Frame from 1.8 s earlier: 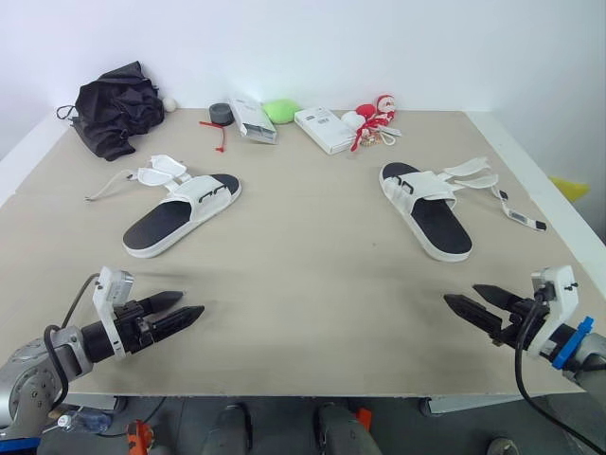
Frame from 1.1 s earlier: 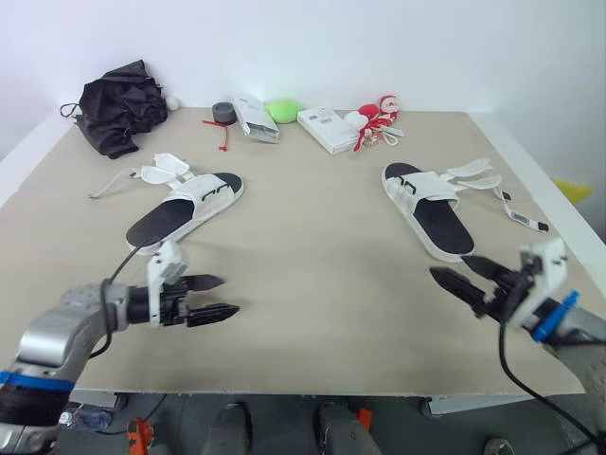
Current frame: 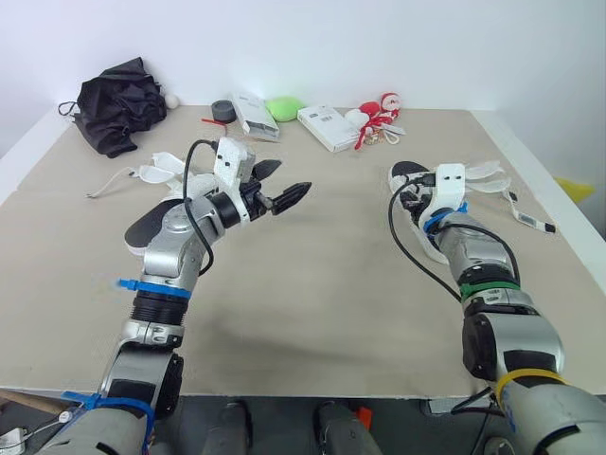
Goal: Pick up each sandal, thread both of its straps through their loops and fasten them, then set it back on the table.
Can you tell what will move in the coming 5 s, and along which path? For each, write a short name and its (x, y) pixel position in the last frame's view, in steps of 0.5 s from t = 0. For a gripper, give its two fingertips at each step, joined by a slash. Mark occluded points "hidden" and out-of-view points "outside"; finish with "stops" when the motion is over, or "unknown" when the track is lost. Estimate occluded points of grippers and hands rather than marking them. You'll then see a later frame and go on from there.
white and black strapped sandal: (438, 206) (411, 205) (330, 254) (326, 259) (322, 264) stops
left gripper: (312, 183)/(282, 162) (288, 184)/(261, 162) (245, 242)/(232, 210) (257, 254)/(248, 228) (265, 266)/(262, 251) (277, 271)/(271, 271) (276, 276)/(271, 278) stops
right gripper: (400, 196)/(426, 187) (376, 199)/(404, 188) (318, 281)/(342, 249) (313, 288)/(338, 254) (310, 295)/(335, 257) (307, 294)/(333, 257) (306, 293)/(332, 257) (322, 256)/(335, 238) (322, 227)/(329, 220) (311, 204)/(317, 202) (301, 181)/(306, 184)

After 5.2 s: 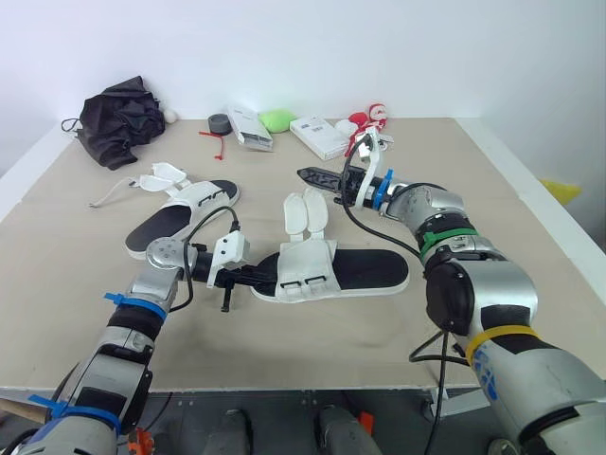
right gripper: (296, 172)/(301, 177) (309, 178)/(313, 176) (305, 264)/(315, 253) (315, 295)/(326, 262) (338, 280)/(327, 244) (308, 252)/(304, 230) (272, 266)/(271, 259) (273, 269)/(273, 262) (282, 254)/(286, 247) (281, 240)/(287, 234) (290, 260)/(294, 256)

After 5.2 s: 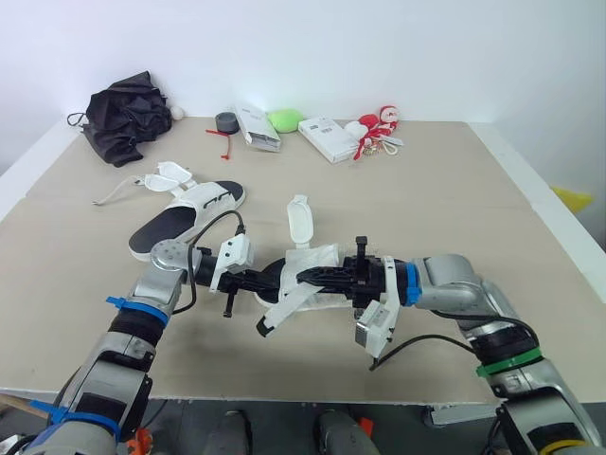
white and black strapped sandal: (329, 275) (331, 278) (334, 279) (335, 279) (338, 281) (338, 282) (339, 277) (340, 275) (340, 275) (342, 278) (347, 282)
right gripper: (296, 277)/(299, 275) (341, 255)/(347, 292) (370, 291)/(377, 305) (331, 345)/(344, 314) (319, 353)/(334, 328) (322, 343)/(327, 342) (336, 278)/(339, 281) (325, 263)/(329, 264) (318, 255)/(322, 256) (321, 254)/(325, 256) (322, 276)/(326, 277)

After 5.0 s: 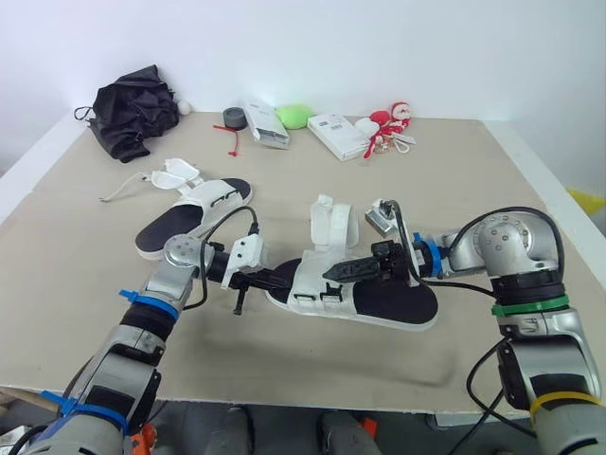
left gripper: (292, 283)/(286, 287) (289, 287)/(283, 290) (286, 290)/(280, 293) stops
right gripper: (322, 276)/(326, 277) (319, 278)/(323, 279) (316, 281)/(320, 282) (315, 273)/(319, 274) (314, 266)/(317, 267) (312, 287)/(316, 288) (313, 297)/(317, 298) (312, 282)/(315, 283) (308, 266)/(312, 266) (310, 281)/(313, 280) (312, 297)/(314, 293)

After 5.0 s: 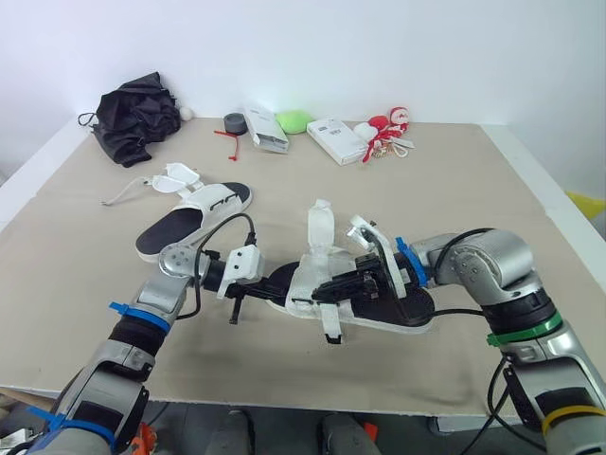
right gripper: (312, 297)/(314, 293) (341, 286)/(343, 276) (347, 345)/(353, 325) (328, 347)/(331, 338) (315, 315)/(320, 313) (314, 258)/(319, 259) (333, 241)/(337, 244) (332, 233)/(336, 236) (326, 224)/(331, 227) (319, 213)/(324, 216) (312, 201)/(317, 204)

